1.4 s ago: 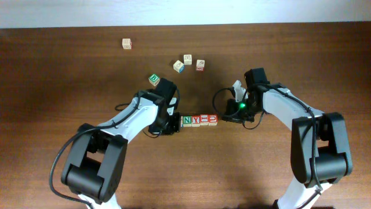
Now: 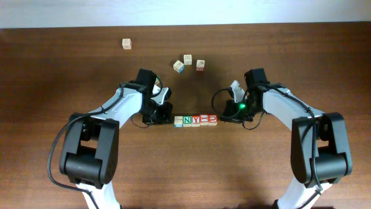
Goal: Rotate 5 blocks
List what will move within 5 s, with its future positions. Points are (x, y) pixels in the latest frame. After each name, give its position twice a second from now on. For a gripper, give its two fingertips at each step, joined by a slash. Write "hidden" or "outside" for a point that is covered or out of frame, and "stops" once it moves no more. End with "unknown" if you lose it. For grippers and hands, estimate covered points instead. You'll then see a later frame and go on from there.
wooden block with blue side: (179, 121) (179, 122) (179, 122) (180, 122) (180, 122) (180, 122) (180, 122) (180, 122) (176, 121) (175, 121) (171, 121)
green N block: (187, 121) (188, 121) (188, 121) (188, 121) (188, 121) (188, 121) (188, 121) (188, 121) (185, 121) (184, 121) (179, 120)
red Y block: (196, 121) (196, 121) (197, 121) (197, 121) (197, 121) (197, 121) (197, 121) (197, 121) (194, 121) (192, 121) (188, 119)
red I block: (204, 120) (204, 120) (205, 120) (205, 120) (205, 120) (205, 120) (205, 120) (205, 120) (202, 120) (201, 120) (197, 117)
red U block: (213, 120) (213, 120) (214, 120) (214, 120) (214, 120) (214, 120) (214, 120) (214, 120) (210, 121) (209, 120) (205, 117)
robot's right gripper: (221, 119)/(222, 119) (221, 119)/(222, 119) (221, 119)/(222, 119) (222, 120)/(222, 120) (233, 113)/(233, 113) (231, 114)/(231, 114) (221, 118)/(221, 118) (220, 120)/(220, 120) (216, 121)/(216, 121) (215, 120)/(215, 120) (210, 116)/(210, 116)

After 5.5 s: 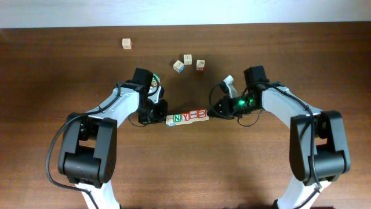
green N block: (178, 119) (171, 118) (169, 117) (172, 119) stops
red Y block: (186, 118) (177, 116) (174, 115) stops
red I block: (194, 116) (183, 112) (179, 111) (177, 113) (175, 115) stops
red U block: (203, 115) (191, 110) (185, 108) (180, 111) (176, 112) (175, 111) (174, 111) stops
robot's left gripper: (167, 119)/(167, 119) (162, 119)/(162, 119) (162, 119)/(162, 119) (169, 119)/(169, 119) (170, 119)/(170, 119) (169, 118)/(169, 118) (158, 115)/(158, 115) (150, 113)/(150, 113) stops
robot's right gripper: (208, 114)/(208, 114) (195, 109)/(195, 109) (190, 107)/(190, 107) (177, 114)/(177, 114) (177, 113)/(177, 113) (176, 112)/(176, 112) (174, 111)/(174, 111) (172, 110)/(174, 109) (171, 110)/(173, 109) (171, 109)/(173, 109) (168, 102)/(171, 102)

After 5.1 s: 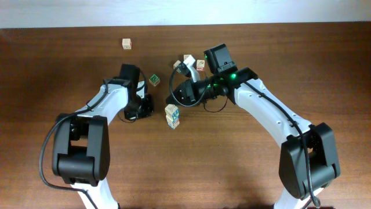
robot's left gripper: (150, 114)/(150, 114) (120, 74)/(120, 74) (88, 61)/(123, 59) (89, 61)/(123, 59) (89, 61)/(124, 59) (89, 61)/(124, 59) (89, 61)/(124, 59) (89, 61)/(124, 59) (88, 63)/(123, 60) (79, 64)/(118, 70) (93, 111)/(128, 117)
robot's right gripper: (168, 102)/(170, 102) (199, 91)/(213, 88) (253, 110)/(289, 99) (269, 125)/(307, 113) (268, 123)/(304, 111) (254, 131)/(286, 121) (254, 131)/(284, 124) stops

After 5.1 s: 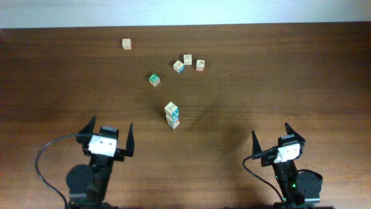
robot's left gripper: (97, 118)/(130, 124) (98, 129)/(130, 133) stops

